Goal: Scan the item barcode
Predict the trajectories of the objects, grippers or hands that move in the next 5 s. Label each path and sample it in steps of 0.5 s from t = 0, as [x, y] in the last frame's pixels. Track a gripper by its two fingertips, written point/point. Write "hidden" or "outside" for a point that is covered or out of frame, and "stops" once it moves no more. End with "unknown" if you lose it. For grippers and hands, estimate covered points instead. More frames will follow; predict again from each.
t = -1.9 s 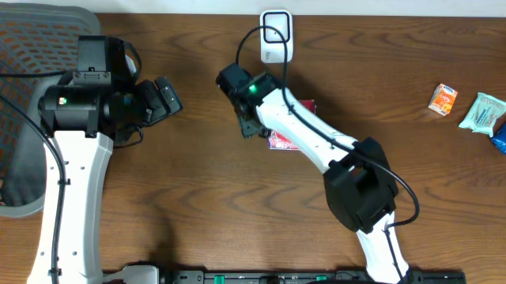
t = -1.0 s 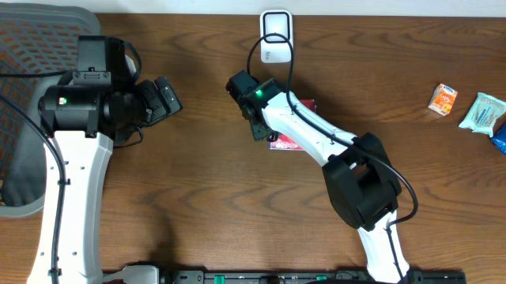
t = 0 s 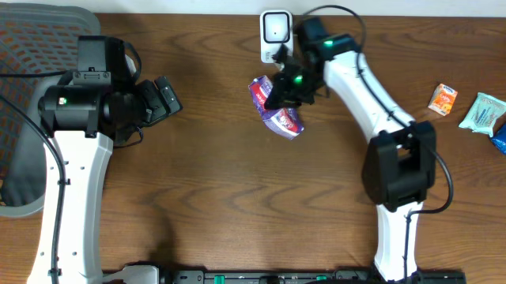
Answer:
purple and red packet: [276, 108] [291, 121] [297, 124] [301, 125] [301, 125] [319, 109] [318, 101] [290, 112] [281, 122] [281, 122] [281, 83]
robot's right gripper: [267, 107]/[267, 107] [291, 116]/[295, 122] [330, 101]/[353, 112] [313, 101]/[339, 107] [312, 119]/[312, 119] [340, 95]/[340, 95] [317, 102]/[321, 101] [254, 101]/[287, 94] [298, 90]/[332, 92] [284, 122]/[299, 127] [287, 116]/[287, 116]

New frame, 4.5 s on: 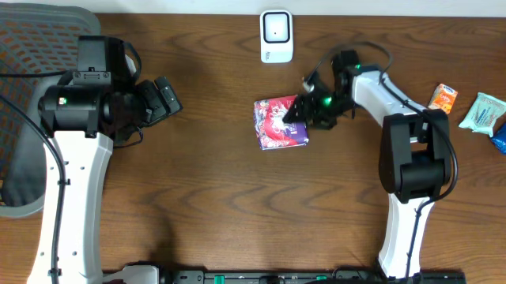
purple and red packet: [281, 122] [281, 83] [281, 43] [297, 19] [372, 54] [440, 85] [458, 89] stops
robot's right gripper: [284, 122]/[299, 127] [287, 116]/[287, 116] [293, 35]/[293, 35] [290, 21]/[290, 21] [371, 45]/[371, 45] [460, 67]/[476, 84] [436, 56]/[461, 80] [379, 65]/[422, 85] [364, 146]/[409, 158] [364, 161]/[409, 173] [356, 146]/[401, 149]

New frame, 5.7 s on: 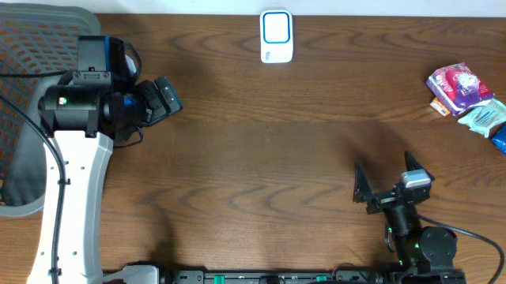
robot's left gripper: [139, 120]/[177, 99] [139, 120]/[177, 99] [139, 120]/[177, 99] [139, 120]/[177, 99] [139, 120]/[177, 99] [136, 120]/[174, 99] [130, 141]/[173, 129] [146, 155]/[188, 160] [145, 148]/[187, 157] [140, 154]/[181, 158] [140, 161]/[179, 162]

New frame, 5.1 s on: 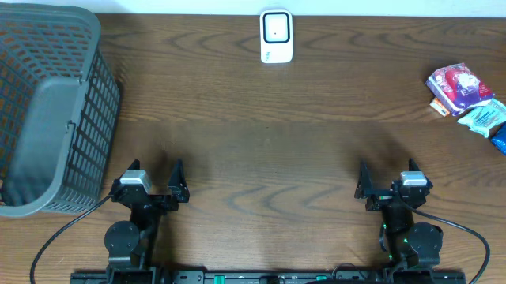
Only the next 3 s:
robot's left gripper: [140, 161]/[179, 162] [135, 161]/[177, 162] [129, 162]/[171, 161] stops

